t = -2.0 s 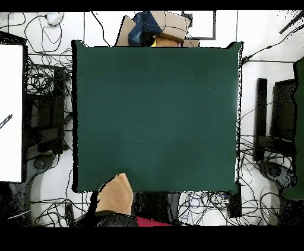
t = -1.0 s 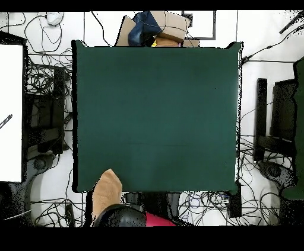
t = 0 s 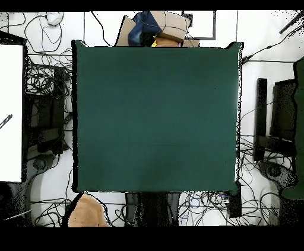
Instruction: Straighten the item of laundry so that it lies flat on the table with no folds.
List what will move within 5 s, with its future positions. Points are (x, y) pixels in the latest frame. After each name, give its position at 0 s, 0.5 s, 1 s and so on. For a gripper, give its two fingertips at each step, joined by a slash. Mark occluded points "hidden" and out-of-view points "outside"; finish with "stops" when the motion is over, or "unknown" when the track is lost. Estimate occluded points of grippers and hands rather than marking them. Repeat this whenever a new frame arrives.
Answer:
tan towel: (88, 218) (92, 215) (95, 212) (99, 213) (100, 213) (96, 216) (92, 221) (96, 217) (103, 215) (109, 215) (105, 217)

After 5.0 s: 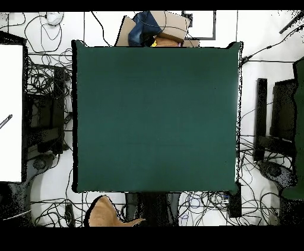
tan towel: (106, 218) (102, 210) (107, 201) (119, 197) (125, 188) (125, 182) (126, 180) (127, 180) (131, 178) (134, 174) (133, 170)
gripper: outside (92, 239)/(92, 239) (101, 205)/(101, 205) (104, 193)/(104, 193) (105, 182)/(105, 182) (135, 168)/(135, 168) (139, 169)/(139, 169) (144, 169)/(144, 169) (152, 165)/(152, 165) (154, 160)/(154, 160) (152, 153)/(152, 153)

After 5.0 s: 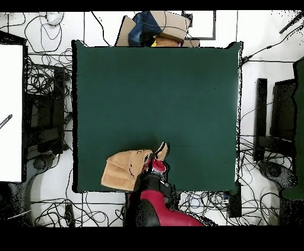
tan towel: (133, 170) (135, 161) (136, 157) (136, 156) (137, 154) (138, 152) (139, 151) (139, 149) (140, 148) (140, 146) (141, 144)
gripper: (152, 153)/(152, 153) (152, 144)/(152, 144) (154, 138)/(154, 138) (153, 136)/(153, 136) (148, 133)/(148, 133) (148, 128)/(148, 128) (149, 124)/(149, 124) (149, 121)/(149, 121) (150, 118)/(150, 118) (151, 117)/(151, 117) (150, 114)/(150, 114)

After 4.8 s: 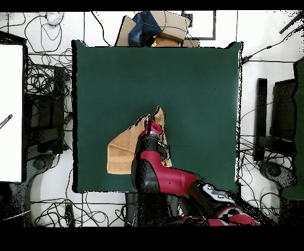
tan towel: (140, 145) (141, 142) (142, 141) (142, 140) (143, 139) stops
gripper: (150, 115)/(150, 115) (152, 111)/(152, 111) (152, 111)/(152, 111) (152, 110)/(152, 110) (151, 111)/(154, 107) (150, 112)/(155, 106) (157, 116)/(163, 111) (161, 129)/(167, 123) (157, 134)/(165, 130) (152, 134)/(161, 131) (146, 134)/(156, 132)

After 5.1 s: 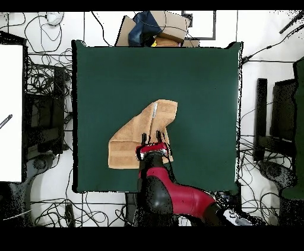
gripper: (147, 134)/(157, 132) (142, 135)/(152, 133) (137, 138)/(147, 136) (131, 144)/(140, 141) (130, 146)/(139, 143) (130, 148)/(140, 144) (133, 142)/(142, 139) (139, 137)/(148, 134) (146, 137)/(155, 134) (148, 141)/(157, 138) (148, 148)/(157, 146)

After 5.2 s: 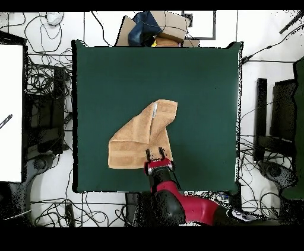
gripper: (148, 149)/(158, 147) (147, 156)/(156, 155) (143, 157)/(153, 155) (143, 154)/(152, 152) (144, 146)/(154, 143) (144, 137)/(153, 135) (141, 134)/(150, 132) (140, 135)/(149, 133) (142, 133)/(151, 131) (142, 134)/(150, 132) (142, 136)/(151, 134)

